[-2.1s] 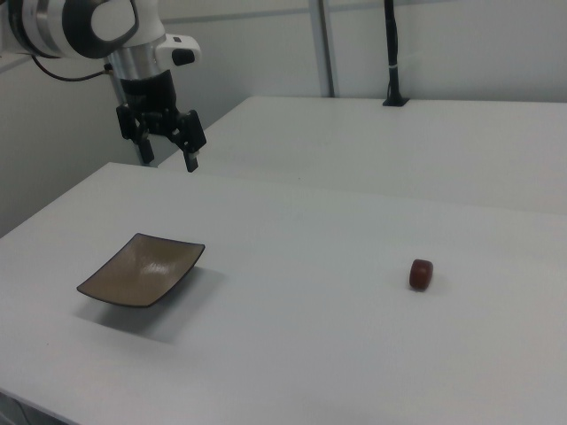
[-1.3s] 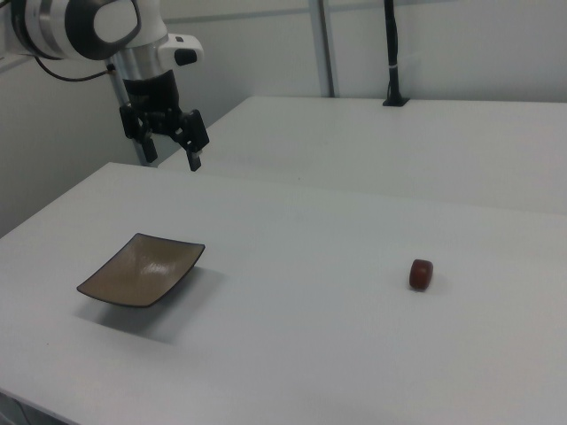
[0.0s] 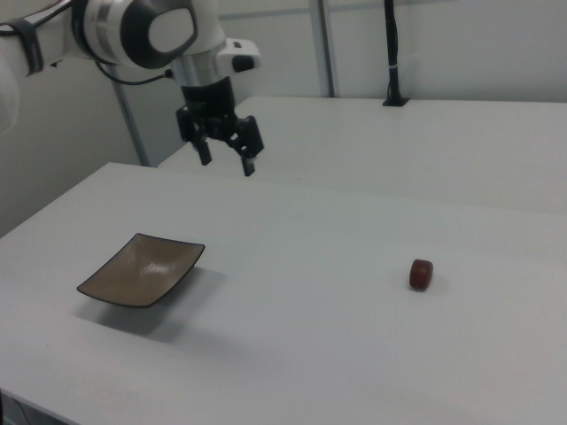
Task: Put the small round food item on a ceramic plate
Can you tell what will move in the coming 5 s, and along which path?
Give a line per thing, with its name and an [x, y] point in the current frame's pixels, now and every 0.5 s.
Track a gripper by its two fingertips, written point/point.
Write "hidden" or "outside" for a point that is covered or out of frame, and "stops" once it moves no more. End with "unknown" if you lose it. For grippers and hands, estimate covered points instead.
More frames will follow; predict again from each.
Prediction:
small reddish-brown food item: [421, 274] [421, 274] [421, 274] [421, 274] [421, 274] [421, 274] [421, 274] [421, 274] [421, 274] [419, 270] [399, 241]
gripper: [250, 174]/[211, 164] [315, 167]/[274, 157] [383, 178]/[341, 168] [426, 214]/[382, 205] [443, 237]/[398, 230] [453, 249]/[409, 243] [449, 267]/[406, 261] [449, 276]/[407, 269] [442, 280]/[412, 275] [432, 279]/[423, 277] [422, 257]/[413, 256]

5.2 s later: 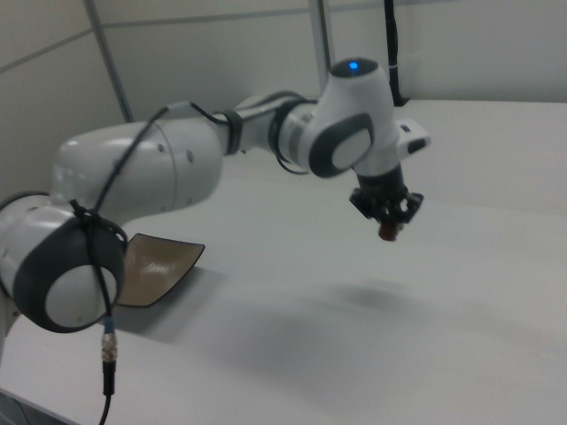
small reddish-brown food item: [389, 227] [311, 203] [248, 196] [208, 217] [169, 239] [142, 257] [143, 265] [145, 274] [145, 279] stops
gripper: [397, 233]/[391, 232] [325, 201]/[319, 200] [240, 197]/[235, 196] [177, 205]/[172, 204] [156, 236]/[151, 234] [151, 267]/[147, 266] [156, 279]/[151, 278] [161, 282]/[145, 277] [167, 278]/[137, 269] [168, 248]/[138, 239] [165, 188]/[135, 179]

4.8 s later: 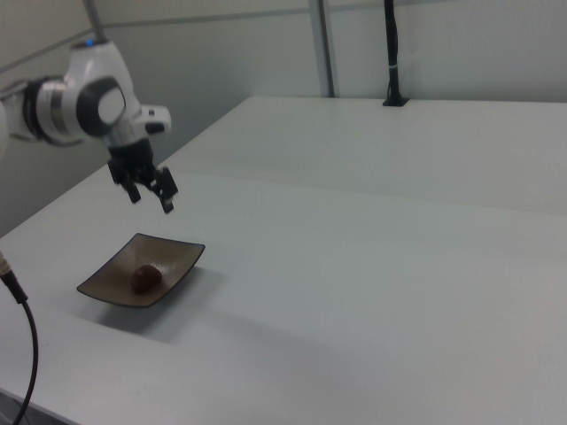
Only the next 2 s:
gripper: [169, 211]/[139, 202] [167, 172]/[138, 163] [195, 174]/[158, 167] [214, 180]/[175, 174] [213, 179]/[174, 174]

